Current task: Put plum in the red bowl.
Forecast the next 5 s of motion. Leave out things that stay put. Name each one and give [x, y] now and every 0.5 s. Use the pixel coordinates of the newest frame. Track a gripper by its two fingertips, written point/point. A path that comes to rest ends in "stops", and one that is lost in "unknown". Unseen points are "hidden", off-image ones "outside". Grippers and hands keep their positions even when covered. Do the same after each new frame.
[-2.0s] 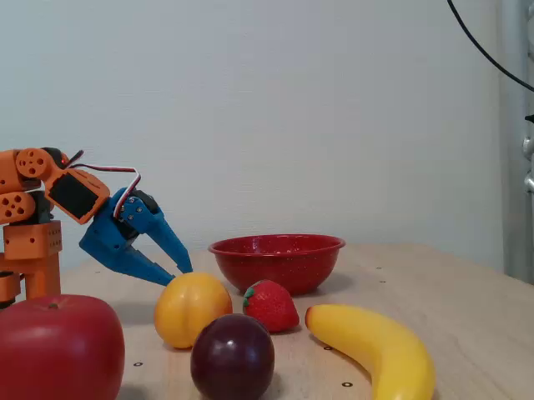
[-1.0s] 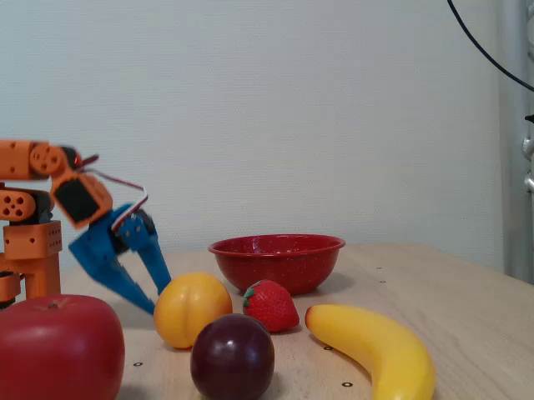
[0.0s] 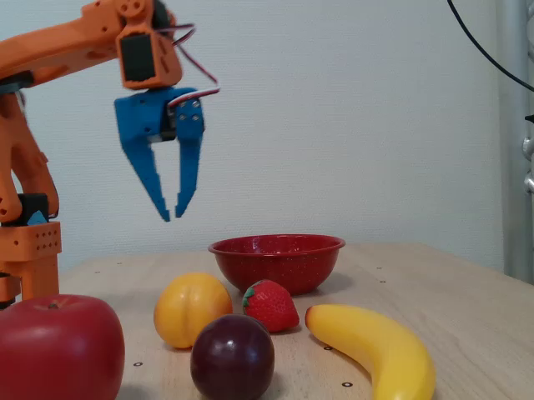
blue gripper: [168, 221]/[178, 217] [174, 244]/[249, 236] [159, 306]/[313, 263] [171, 351]/[334, 296] [178, 375]/[340, 312] [185, 391]/[347, 323] [185, 398]/[349, 334] [188, 398]/[352, 336] [187, 398]/[348, 341] [186, 398]/[339, 349] [182, 397]/[318, 360]

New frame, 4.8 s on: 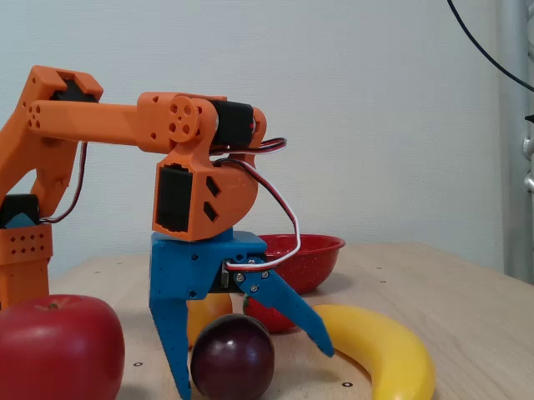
dark purple plum: [233, 358] [221, 356] [210, 354] [225, 262] [247, 148] [251, 170] [256, 192] [260, 214] [273, 249] [292, 263] [295, 265]
blue gripper: [187, 398]/[331, 356] [176, 393]/[298, 366] [165, 386]/[264, 377] [188, 295]/[277, 279] [219, 182]/[301, 153] [233, 202]/[295, 171] [248, 221]/[288, 188] [263, 240]/[282, 205] [252, 256]/[279, 219] [270, 216]/[287, 193] [284, 148]/[287, 139]

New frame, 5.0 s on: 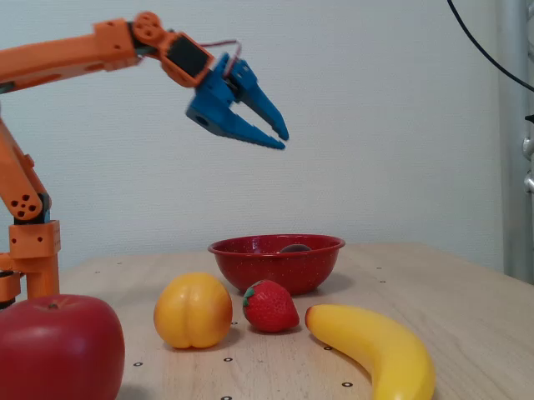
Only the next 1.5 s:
blue gripper: [284, 148]/[287, 139] [239, 188]/[243, 178] [224, 224]/[228, 215] [210, 259]/[214, 251]

